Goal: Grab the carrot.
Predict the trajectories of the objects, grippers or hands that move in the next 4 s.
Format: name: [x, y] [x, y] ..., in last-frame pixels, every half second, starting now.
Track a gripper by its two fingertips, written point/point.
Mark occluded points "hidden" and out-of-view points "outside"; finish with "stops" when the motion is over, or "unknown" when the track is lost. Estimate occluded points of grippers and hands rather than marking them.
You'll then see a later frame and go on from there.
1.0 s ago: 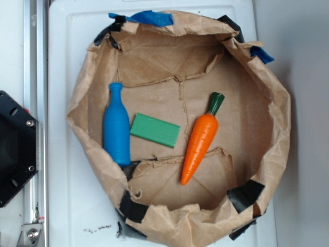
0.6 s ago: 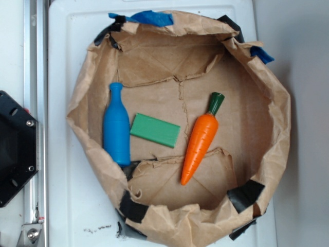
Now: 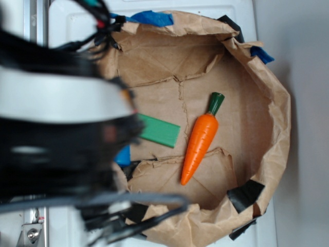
orange toy carrot: [202, 137] [202, 137] [202, 137] [204, 138] [215, 143] [208, 148] [210, 145] [207, 141] [205, 131]
robot's right gripper: [88, 100]/[112, 171] [135, 86]/[173, 140] [161, 90]/[198, 132] [180, 100]/[212, 136] [211, 110]/[242, 144] [203, 125]/[227, 161] [196, 135]/[213, 164] [190, 135]/[207, 164] [189, 99]/[197, 140]

